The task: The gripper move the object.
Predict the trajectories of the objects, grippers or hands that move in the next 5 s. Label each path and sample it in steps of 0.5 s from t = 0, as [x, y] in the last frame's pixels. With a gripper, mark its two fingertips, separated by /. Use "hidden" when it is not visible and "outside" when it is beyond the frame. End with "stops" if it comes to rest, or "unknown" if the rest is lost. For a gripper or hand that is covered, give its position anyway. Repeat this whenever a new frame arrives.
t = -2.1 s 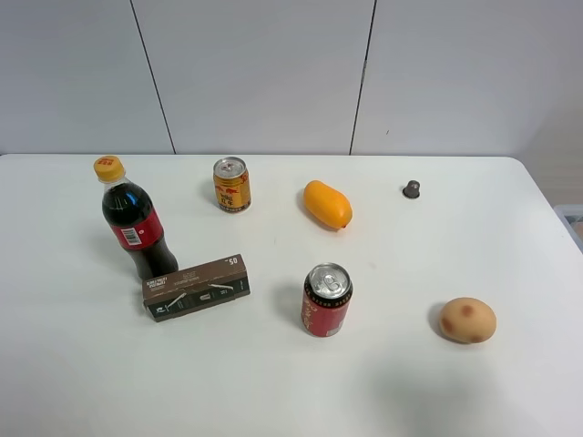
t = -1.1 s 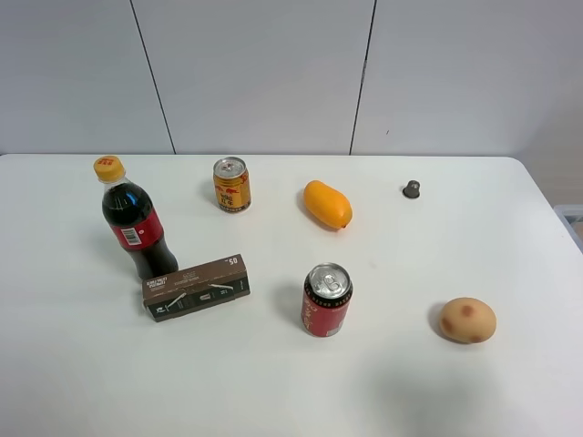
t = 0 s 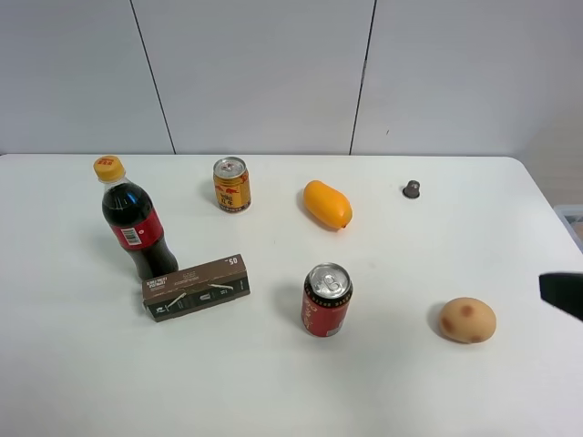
black robot gripper: [545, 299]/[548, 293] [443, 169]/[449, 165] [302, 152]/[307, 147] [271, 200]/[275, 193] [241, 248]/[242, 239] [229, 276]/[229, 264] [231, 293]/[228, 274] [231, 307]/[225, 279] [231, 316]/[222, 276] stops

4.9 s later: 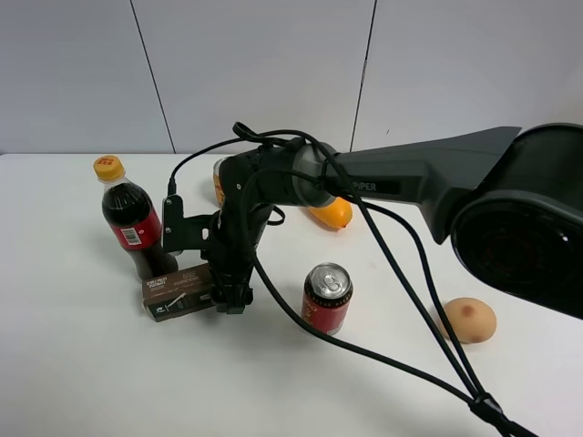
long dark brown box: [196, 288] [197, 291] [194, 285] [198, 206] [284, 128] [334, 113] [412, 121] [498, 125] [539, 138] [514, 166] [501, 189]
black robot gripper: [230, 313]/[221, 278] [236, 315]/[230, 281] [235, 300]/[230, 269] [225, 234]/[239, 209] [290, 165]/[319, 147] [337, 151]/[368, 136] [414, 156]/[446, 144] [498, 156]/[530, 148] [537, 165]/[568, 161] [508, 187]/[536, 184] [492, 206]/[517, 204]

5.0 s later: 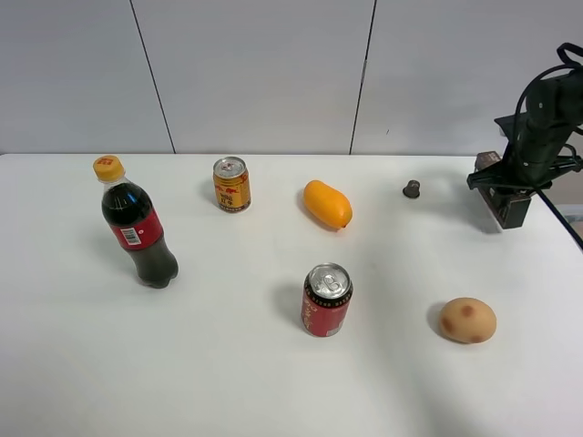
long dark brown box: [501, 189] [489, 191] stops
black robot gripper: [492, 206]/[517, 204] [480, 208]/[505, 206] [468, 227]/[524, 219] [480, 212]/[541, 205] [519, 168]/[580, 164] outside outside outside outside outside outside

